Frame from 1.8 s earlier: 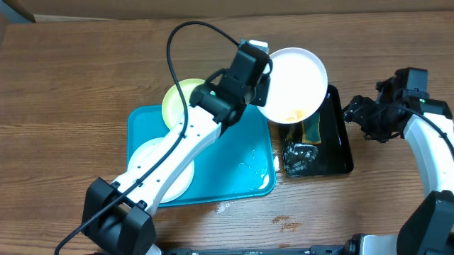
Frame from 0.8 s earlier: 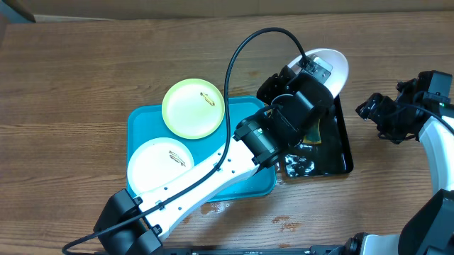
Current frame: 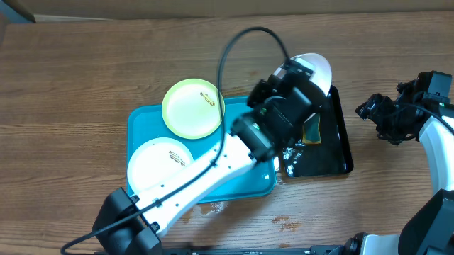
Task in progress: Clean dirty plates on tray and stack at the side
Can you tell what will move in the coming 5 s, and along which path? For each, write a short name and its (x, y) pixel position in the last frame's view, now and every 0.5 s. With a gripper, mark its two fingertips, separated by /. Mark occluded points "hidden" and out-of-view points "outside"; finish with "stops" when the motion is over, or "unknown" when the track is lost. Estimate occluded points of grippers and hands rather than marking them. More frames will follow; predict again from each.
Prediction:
pale pink plate: (302, 84) (193, 61) (96, 85) (82, 116) (86, 123) (87, 123) (87, 123) (87, 123) (87, 123) (85, 126) (87, 128)
robot's left gripper: (271, 75)/(272, 75) (171, 53)/(172, 53) (57, 103)/(57, 103) (60, 144)/(60, 144) (59, 143)/(60, 142) (61, 143)/(70, 128) (93, 127)/(101, 114) (114, 114)/(119, 110) (111, 112)/(111, 112) (117, 119)/(117, 119) (120, 112)/(120, 112)
robot's right gripper: (356, 111)/(376, 127) (324, 111)/(346, 122) (305, 116)/(330, 122) (306, 116)/(331, 122) (297, 119)/(321, 123) (273, 149)/(280, 147) (274, 184)/(274, 184) (274, 186)/(274, 186) (267, 183)/(267, 182) (267, 186)/(267, 186) (269, 189)/(269, 189)

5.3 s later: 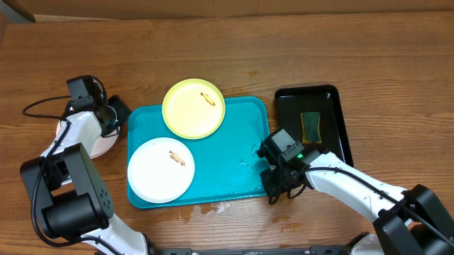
yellow plate: (194, 109) (195, 110) (196, 110) (200, 112) (202, 113) (202, 113) (202, 113) (203, 113) (212, 116) (234, 131) (243, 137)
robot's left gripper: (123, 113)/(123, 113) (126, 116)/(126, 116) (130, 116)/(130, 116) (131, 117)/(131, 117) (132, 114)/(134, 113) (130, 90)/(146, 82) (163, 118)/(181, 114) (167, 121)/(180, 119) (178, 119)/(181, 119) (204, 123)/(206, 123) (211, 131)/(216, 132)
robot's right gripper: (269, 189)/(269, 189) (270, 190)/(270, 190) (270, 191)/(270, 191) (271, 192)/(271, 192) (261, 190)/(275, 185) (268, 118)/(292, 114) (309, 110)/(333, 113) (306, 113)/(330, 115) (308, 113)/(333, 115) (309, 118)/(333, 120) (304, 121)/(324, 124)

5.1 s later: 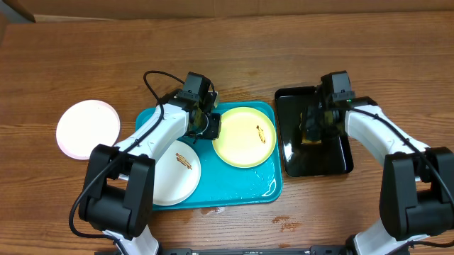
yellow plate: (244, 137) (244, 137) (244, 137) (244, 137) (244, 137) (242, 138) (239, 138) (236, 138) (236, 138) (235, 137) (237, 133)
green and yellow sponge: (311, 128) (309, 125) (308, 127) (308, 127) (308, 126) (309, 121) (312, 110) (314, 109) (313, 117) (312, 112) (295, 108)
robot's left gripper: (210, 132)/(217, 132) (209, 135)/(216, 135) (208, 135)/(217, 136) (207, 134)/(217, 134) (207, 134)/(213, 134) (208, 135)/(212, 135) (208, 134)/(208, 134) stops
robot's right gripper: (304, 122)/(321, 124) (301, 121)/(319, 123) (300, 128)/(318, 131) (301, 121)/(316, 123) (304, 120)/(313, 122) (302, 120)/(315, 122) (311, 111)/(312, 111) (316, 112)/(316, 112) (312, 114)/(313, 114) (312, 108)/(313, 108) (292, 105)/(292, 105)

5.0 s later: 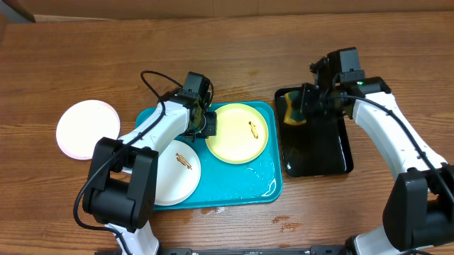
green and yellow sponge: (295, 108) (249, 108) (236, 112) (239, 114) (243, 118) (246, 121) (248, 123) (250, 126) (250, 127) (250, 120) (250, 120)
robot's right gripper: (292, 105)/(292, 105) (235, 105)/(235, 105) (236, 107)/(236, 107) (241, 106)/(241, 106) (244, 115)/(244, 114) (247, 119)/(247, 119) (249, 125)/(250, 124) (249, 129)/(251, 127) (242, 139)/(259, 125) (251, 134)/(262, 124) (254, 132)/(260, 126)

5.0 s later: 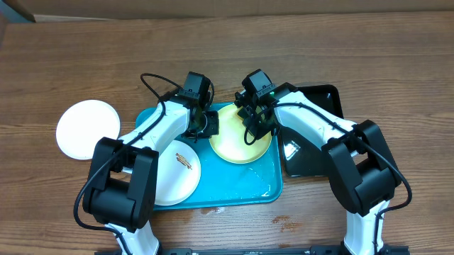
robot's right gripper: (254, 132)/(260, 126) (253, 134)/(256, 132) (251, 123)/(251, 123) (262, 131)/(262, 130) (259, 141)/(259, 141) (255, 139)/(255, 139) (254, 138)/(254, 138) (250, 135)/(250, 135) (249, 138)/(249, 138) (250, 136)/(251, 136) (263, 128)/(263, 128)

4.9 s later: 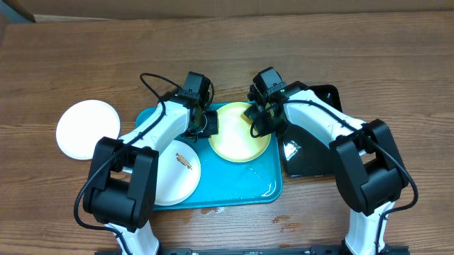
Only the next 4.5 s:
green and yellow sponge: (253, 118) (249, 102) (290, 104) (304, 116) (304, 119) (303, 120) (303, 122) (305, 120) stops
robot's right gripper: (263, 129)/(264, 128) (250, 116)/(251, 116) (293, 112)/(294, 112) (301, 126)/(308, 126) (299, 132)/(316, 134) (294, 131)/(310, 133) (302, 133)/(309, 133) (305, 137)/(312, 137) (300, 125)/(327, 127) (303, 99)/(335, 105)

